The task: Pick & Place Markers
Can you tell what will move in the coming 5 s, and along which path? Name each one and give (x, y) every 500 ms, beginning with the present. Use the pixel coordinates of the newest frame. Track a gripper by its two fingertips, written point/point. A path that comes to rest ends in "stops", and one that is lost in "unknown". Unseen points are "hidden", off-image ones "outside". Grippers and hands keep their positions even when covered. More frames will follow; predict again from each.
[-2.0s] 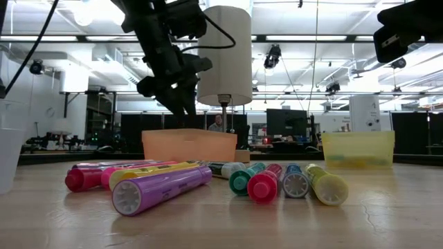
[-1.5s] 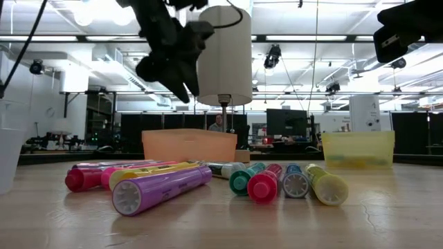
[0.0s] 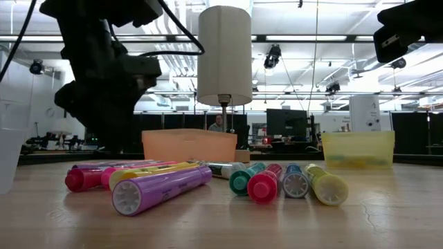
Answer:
orange highlighter: (118, 167) (110, 168) (105, 156) (113, 122) (150, 93) (179, 102) (184, 106) (183, 125) (183, 137) (183, 140) hidden
robot's left gripper: (119, 153)/(129, 150) (116, 175)/(126, 175) (122, 166)/(126, 166) (122, 125)/(125, 126) (158, 97)/(161, 97) (183, 104)/(186, 104) (187, 108)/(190, 108) (188, 129)/(192, 129) (187, 138)/(191, 138) (188, 138)/(192, 137) (186, 138)/(194, 136)

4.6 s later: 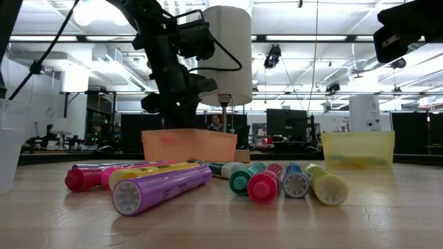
dark green Expo marker: (213, 169) (213, 169) (213, 169) (213, 169) (213, 169) (213, 169) (216, 169) (227, 168) (238, 167) stops
green Expo marker: (205, 167) (205, 167) (205, 167) (205, 167) (205, 167) (205, 167) (210, 167) (233, 166) (290, 164) (329, 163) (329, 163)
yellow marker: (154, 176) (154, 176) (154, 176) (154, 176) (154, 176) (154, 176) (153, 176) (151, 178) (146, 179) stops
robot's left gripper: (187, 138)/(193, 137) (187, 138)/(195, 136) (197, 121)/(204, 118) (208, 104)/(215, 100) (218, 88)/(224, 82) (226, 76)/(227, 71) (227, 111)/(222, 110) (213, 161)/(204, 165) (216, 151)/(208, 156) (237, 149)/(228, 156) (248, 148)/(238, 156)

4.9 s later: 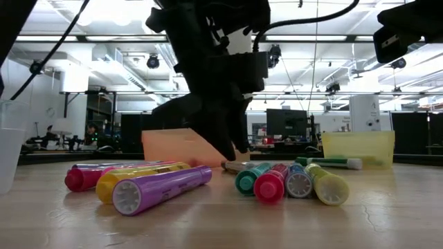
dark green Expo marker: (238, 167) (238, 167) (220, 167) (217, 167) (208, 156) (201, 125) (195, 85) (187, 113) (184, 130) (184, 134) hidden
robot's left gripper: (244, 149)/(234, 157) (251, 150)/(242, 157) (244, 172)/(234, 180) (237, 177)/(230, 182) (229, 164)/(226, 166) (227, 124)/(225, 125) (221, 83)/(221, 83) (203, 119)/(204, 120) (204, 129)/(206, 130) (205, 130)/(208, 131) (201, 126)/(206, 128)

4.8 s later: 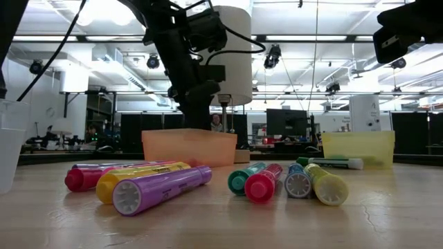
green Expo marker: (330, 163) (330, 163) (330, 163) (330, 163) (330, 163) (330, 163) (330, 163) (330, 163) (330, 163) (326, 161) (315, 155)
robot's left gripper: (204, 130)/(209, 131) (204, 95)/(209, 93) (228, 21)/(231, 8) outside outside stops
robot's right gripper: (379, 22)/(378, 22) (379, 22)/(378, 22) (379, 22)/(378, 22) (377, 1)/(376, 2) (364, 24)/(363, 26) (343, 68)/(342, 78) (347, 111)/(351, 112) (342, 133)/(349, 133) (342, 140)/(350, 140) (349, 168)/(356, 165) (346, 167)/(349, 166)

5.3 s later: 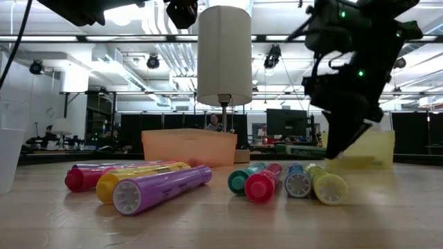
green Expo marker: (309, 151) (282, 100) (272, 17) (258, 3) (251, 0) (249, 1) (243, 7) (216, 61) (196, 102) (190, 117) (184, 128)
robot's left gripper: outside outside outside (229, 4)/outside outside outside outside (210, 53)/(212, 50) (194, 91)/(197, 90) (189, 101)/(194, 100) (188, 99)/(197, 97)
robot's right gripper: (331, 157)/(333, 156) (306, 111)/(308, 111) (288, 32)/(291, 33) (272, 5)/(275, 7) (263, 8)/(266, 10) (256, 15)/(259, 17) (252, 24)/(257, 28) (286, 48)/(293, 51) (295, 68)/(303, 70) stops

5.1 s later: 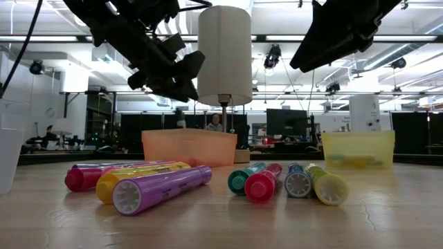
red Expo marker: (104, 176) (104, 176) (104, 176) (104, 176) (104, 176) (104, 176) (101, 176) (96, 175) (90, 173) (108, 149) (141, 109)
robot's left gripper: (187, 99)/(197, 97) (202, 95)/(211, 90) (216, 86)/(222, 75) (199, 77)/(205, 58) (151, 119)/(160, 104) (134, 151)/(142, 144) (124, 168)/(131, 166) (133, 167)/(141, 166) (131, 179)/(138, 180) (146, 168)/(149, 168) (172, 105)/(174, 104)
robot's right gripper: (293, 67)/(302, 70) (297, 78)/(306, 79) (305, 88)/(312, 87) (314, 104)/(322, 101) (319, 110)/(327, 107) (319, 111)/(328, 109) (321, 113)/(329, 110) (320, 112)/(328, 110) (320, 113)/(329, 111) (321, 114)/(328, 111) (307, 56)/(314, 59)

